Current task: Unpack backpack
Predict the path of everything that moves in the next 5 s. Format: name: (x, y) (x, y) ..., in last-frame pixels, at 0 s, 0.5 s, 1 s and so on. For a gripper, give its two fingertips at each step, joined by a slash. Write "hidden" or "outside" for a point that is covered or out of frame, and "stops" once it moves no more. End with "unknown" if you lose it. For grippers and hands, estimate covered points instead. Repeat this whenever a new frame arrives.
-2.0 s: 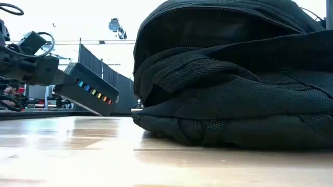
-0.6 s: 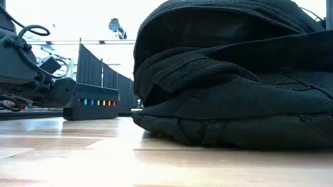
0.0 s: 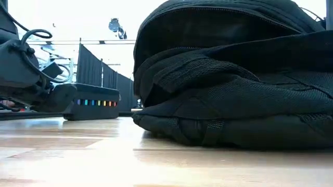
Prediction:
black backpack: (235, 79) (235, 79) (235, 79) (235, 79) (235, 79) (235, 79) (235, 88) (237, 95) (239, 95) stops
left gripper: (79, 108)/(65, 106) (78, 111)/(61, 109) (76, 115)/(58, 113) (72, 118)/(53, 115) (56, 114)/(42, 113) (76, 50)/(35, 60) (90, 38)/(47, 51) (101, 42)/(55, 56) (112, 38)/(64, 56) (115, 39)/(66, 53) (107, 29)/(62, 42)
right gripper: outside outside outside outside outside outside (201, 56)/(207, 59) (204, 54)/(209, 57) (209, 51)/(213, 52) (248, 19)/(265, 16) (236, 43)/(251, 53)

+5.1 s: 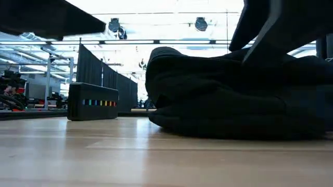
black backpack: (239, 96) (239, 92) (239, 71) (238, 68) (236, 72) (238, 72) (243, 72) (249, 73) (251, 73) stops
left gripper: (105, 27)/(61, 39) (125, 32)/(86, 35) (170, 38)/(143, 42) (188, 41)/(175, 44) (188, 47)/(178, 49) (193, 63)/(183, 63) (206, 84)/(195, 83) (222, 87)/(211, 87) (231, 90)/(220, 90) (234, 91)/(223, 91) (237, 93)/(226, 93)
right gripper: (231, 50)/(245, 65) (233, 59)/(239, 63) outside outside outside outside outside outside outside outside outside

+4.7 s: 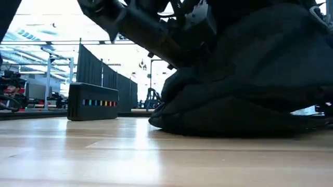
black plastic tray: hidden hidden hidden hidden hidden hidden hidden hidden (107, 33) (92, 56) (107, 82)
left gripper: (235, 91)/(224, 91) (238, 94)/(227, 94) (241, 96)/(231, 96) (242, 100)/(235, 99) (239, 97)/(234, 96) (230, 80)/(226, 79) (215, 41)/(212, 39) (176, 27)/(175, 22) (122, 28)/(122, 21) (82, 53)/(85, 45) (100, 83)/(102, 76)

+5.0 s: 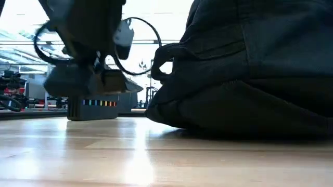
black backpack: (253, 70) (253, 70) (253, 70) (253, 70) (253, 70) (254, 70) (255, 72) (258, 79) (258, 80) (260, 74) (262, 75)
black plastic tray: (107, 82) (113, 101) (115, 108) (117, 112) stops
left gripper: (100, 83)/(102, 76) (105, 103)/(107, 97) (109, 110)/(111, 104) (109, 115)/(116, 109) (106, 100)/(121, 92) outside outside outside (204, 39)/(193, 34) outside outside

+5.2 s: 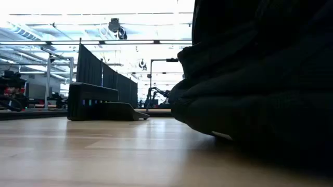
black backpack: (262, 77) (261, 78) (261, 79) (261, 80) (260, 80) (260, 80) (259, 80) (258, 80) (257, 80) stops

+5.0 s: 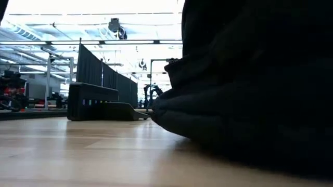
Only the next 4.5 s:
black backpack: (255, 81) (256, 78) (258, 68) (253, 74) (247, 80) (246, 83) (245, 85) (245, 87) (243, 87) (242, 87)

